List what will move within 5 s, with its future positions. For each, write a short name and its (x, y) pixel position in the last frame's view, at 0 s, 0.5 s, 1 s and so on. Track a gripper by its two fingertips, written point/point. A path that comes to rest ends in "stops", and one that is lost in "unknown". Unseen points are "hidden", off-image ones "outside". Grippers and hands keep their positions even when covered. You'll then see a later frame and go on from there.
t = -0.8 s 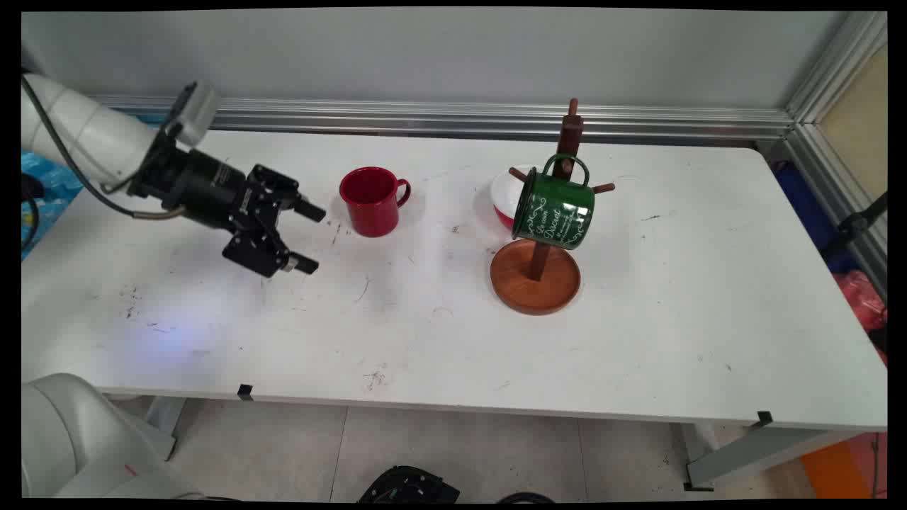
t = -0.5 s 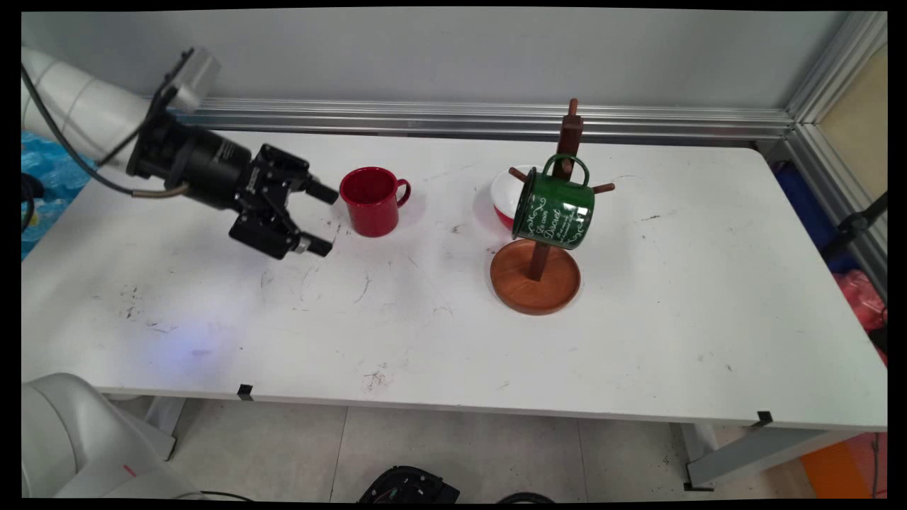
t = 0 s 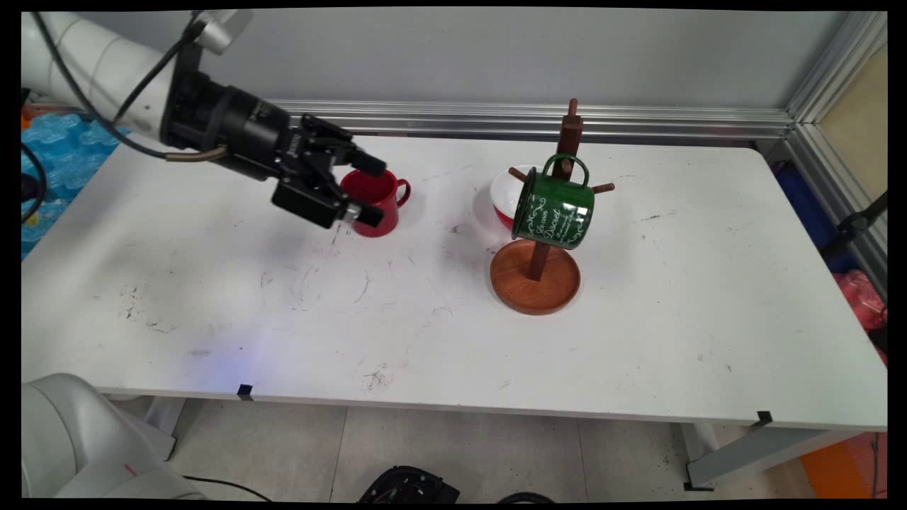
black robot gripper: (383, 169)/(380, 218) (435, 174)/(440, 219) (482, 181)/(494, 222) (509, 193)/(522, 232) (532, 204)/(543, 240) (549, 218)/(555, 235) (555, 227)/(559, 234) (556, 229)/(559, 236) (556, 231)/(558, 238) (557, 232)/(557, 239) (540, 232)/(540, 239)

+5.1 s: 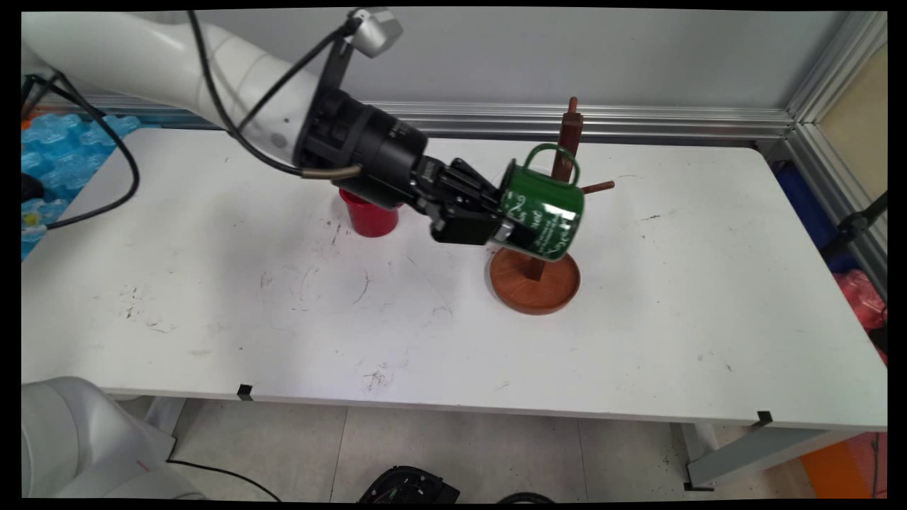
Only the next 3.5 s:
green mug with white lettering: (540, 208) (483, 208) (428, 217) (383, 233) (356, 243) (344, 261) (342, 276) (340, 282)
black robot gripper: (534, 232)/(534, 239) (477, 232)/(476, 239) (422, 239)/(419, 246) (377, 255)/(373, 262) (350, 265)/(345, 272) (340, 282)/(334, 289) (338, 297)/(333, 304) (337, 304)/(333, 312)

